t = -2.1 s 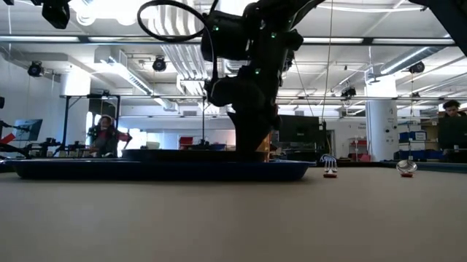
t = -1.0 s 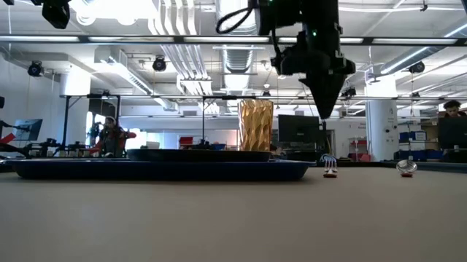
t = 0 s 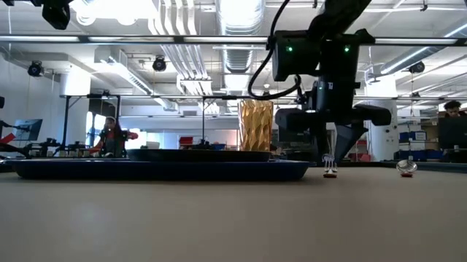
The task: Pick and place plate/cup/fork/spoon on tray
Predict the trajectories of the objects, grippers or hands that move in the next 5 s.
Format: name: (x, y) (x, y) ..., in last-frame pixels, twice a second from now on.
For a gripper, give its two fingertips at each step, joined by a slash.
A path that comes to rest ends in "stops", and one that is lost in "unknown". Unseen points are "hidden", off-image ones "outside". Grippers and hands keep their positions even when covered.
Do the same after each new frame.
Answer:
fork with orange handle: (330, 168) (332, 169) (333, 170) (328, 161) (292, 113) (225, 80) (170, 83) (137, 102) (116, 117) (112, 126) (109, 135)
robot's right gripper: (301, 175)/(317, 175) (299, 186)/(316, 188) (312, 192)/(319, 193) (314, 183)/(315, 183) (291, 126)/(291, 126) (214, 75)/(214, 75) (148, 73)/(148, 73) (120, 98)/(120, 98) (123, 107)/(123, 108) (118, 120)/(118, 121) (111, 129)/(112, 129)

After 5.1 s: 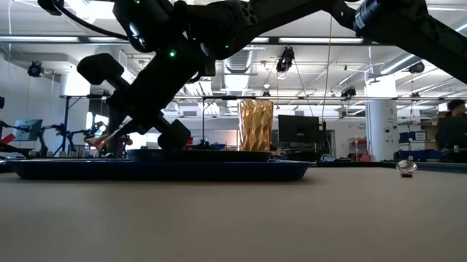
fork with orange handle: (108, 137) (111, 142) (113, 146) (114, 147) (117, 149) (116, 149) (115, 148) hidden hidden hidden hidden
robot's right gripper: (112, 129)/(112, 130) (115, 142)/(115, 142) (114, 140)/(115, 141) (114, 142)/(115, 142) (117, 145)/(118, 146) (115, 144)/(116, 145) (111, 138)/(117, 145) (100, 88)/(108, 97) (171, 47)/(179, 53) (259, 13)/(265, 16) (293, 75)/(293, 75)

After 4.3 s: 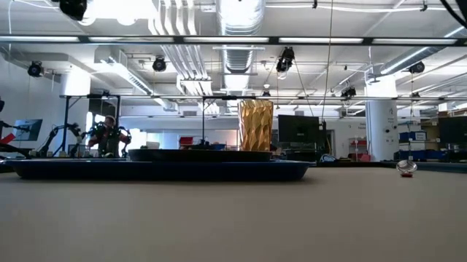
spoon with orange handle: (406, 169) (406, 169) (406, 169) (406, 169) (406, 169) (406, 169) (401, 170) (379, 173) stops
robot's right gripper: (227, 11)/(234, 16) (273, 45)/(273, 45) (334, 93)/(334, 93) (375, 119)/(376, 119) (375, 162)/(392, 163) (373, 189)/(393, 188) (376, 199)/(379, 199) (351, 191)/(351, 191) (325, 213)/(325, 213) (356, 137)/(357, 137) (358, 168)/(374, 169)

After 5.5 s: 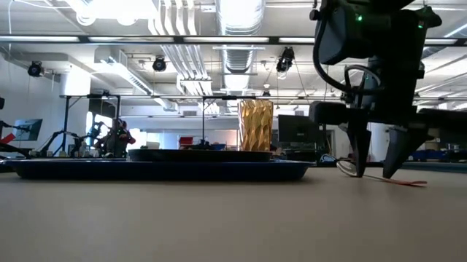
spoon with orange handle: (377, 175) (375, 175) (342, 134) (251, 138) (133, 190) (93, 207) (96, 206) (93, 210) stops
robot's left gripper: outside outside outside outside outside outside outside outside (120, 27)/(120, 27) (108, 105)/(108, 105) (117, 136)/(117, 136)
robot's right gripper: (338, 193)/(358, 197) (345, 197)/(347, 197) (321, 172)/(322, 172) (245, 108)/(246, 108) (119, 184)/(119, 184) (117, 205)/(118, 205) (104, 168)/(125, 179) (180, 24)/(194, 35) outside outside outside

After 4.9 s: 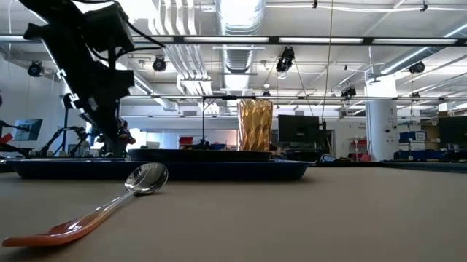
robot's left gripper: (114, 135)/(114, 135) (117, 138)/(117, 138) (118, 151)/(118, 151) (134, 158)/(134, 158) (147, 131)/(147, 131) (146, 84)/(146, 84) (150, 83)/(150, 83) (115, 55)/(115, 55) (115, 47)/(115, 47) (131, 48)/(134, 38) (117, 70)/(123, 57)

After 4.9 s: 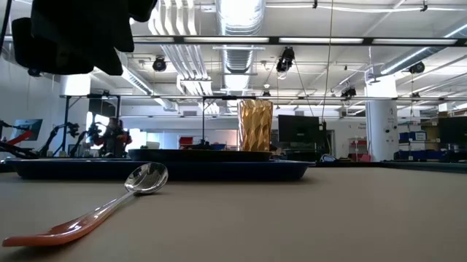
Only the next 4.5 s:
robot's left gripper: (116, 65)/(123, 47) (131, 70)/(136, 60) (167, 9)/(170, 3) outside outside outside outside stops
robot's right gripper: outside outside/(281, 0) (276, 23)/(276, 23) (191, 84)/(192, 84) (123, 191)/(123, 191) (90, 179)/(91, 179) (106, 199)/(107, 200) (103, 198)/(103, 198) (120, 178)/(120, 178) (132, 166)/(133, 166)

